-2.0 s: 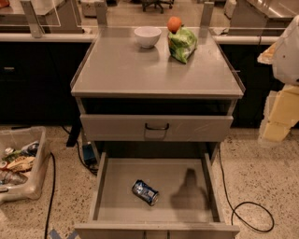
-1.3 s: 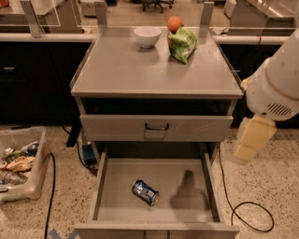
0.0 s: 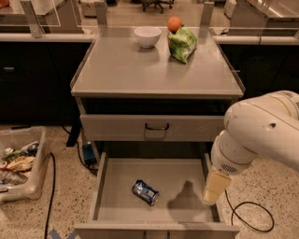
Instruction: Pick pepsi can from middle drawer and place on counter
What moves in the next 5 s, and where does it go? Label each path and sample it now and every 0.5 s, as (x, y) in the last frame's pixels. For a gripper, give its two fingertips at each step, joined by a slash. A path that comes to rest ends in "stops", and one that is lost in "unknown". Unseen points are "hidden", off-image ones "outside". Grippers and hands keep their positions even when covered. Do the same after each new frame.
robot gripper: (207, 203)/(216, 154) (198, 200)/(207, 156) (180, 198)/(186, 167) (163, 198)/(167, 179) (157, 202)/(165, 182) (152, 205)/(164, 185) (151, 206)/(163, 186) (143, 211)/(159, 190) (134, 212)/(153, 190) (126, 210)/(146, 188) (117, 209)/(138, 186)

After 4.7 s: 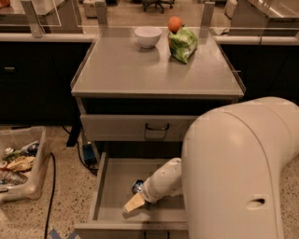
blue pepsi can: (145, 192) (144, 195) (139, 203) (134, 201) (135, 197) (135, 197) (132, 196) (127, 178) (124, 156) (134, 142) (136, 133)
robot gripper: (125, 210)/(146, 187) (117, 210)/(138, 187) (116, 214)/(136, 192) (122, 212)/(138, 193) (129, 207)/(139, 193) (129, 207)/(139, 193) (128, 206)/(136, 191) (121, 186)/(129, 173) (117, 163)/(124, 152) (127, 151)/(133, 139) (129, 141)/(135, 130)

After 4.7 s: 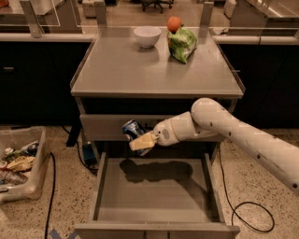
blue pepsi can: (137, 137) (135, 130) (133, 123) (130, 101) (128, 78) (125, 63) (122, 60) (119, 59) (119, 59) (116, 63) (107, 77)
robot gripper: (131, 147)/(136, 135) (128, 139)/(134, 128) (126, 131)/(131, 120) (123, 108)/(129, 98) (121, 85)/(126, 75) (118, 68)/(124, 59) (115, 66)/(120, 57) (112, 65)/(118, 56) (112, 65)/(118, 56) (111, 64)/(122, 59) (107, 60)/(134, 68)

